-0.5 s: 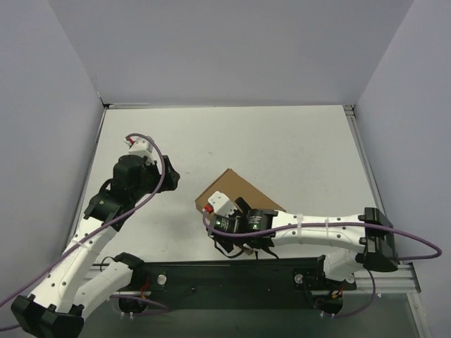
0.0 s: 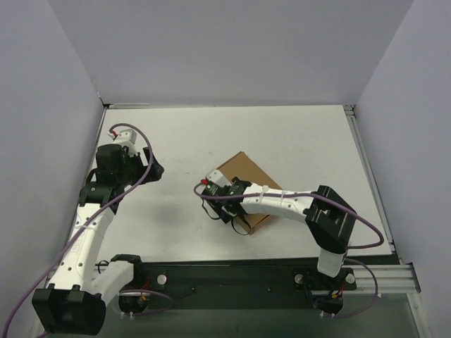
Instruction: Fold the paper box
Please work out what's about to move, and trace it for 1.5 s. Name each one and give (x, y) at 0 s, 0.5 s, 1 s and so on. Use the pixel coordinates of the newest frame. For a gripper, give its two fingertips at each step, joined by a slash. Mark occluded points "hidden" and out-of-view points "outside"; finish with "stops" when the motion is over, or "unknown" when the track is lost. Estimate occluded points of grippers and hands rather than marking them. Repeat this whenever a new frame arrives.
brown cardboard box: (248, 191) (282, 153) (285, 149) (285, 149)
robot's right gripper: (232, 212)/(245, 201) (260, 161)/(275, 158) (261, 154)/(282, 151) (293, 158)/(316, 161)

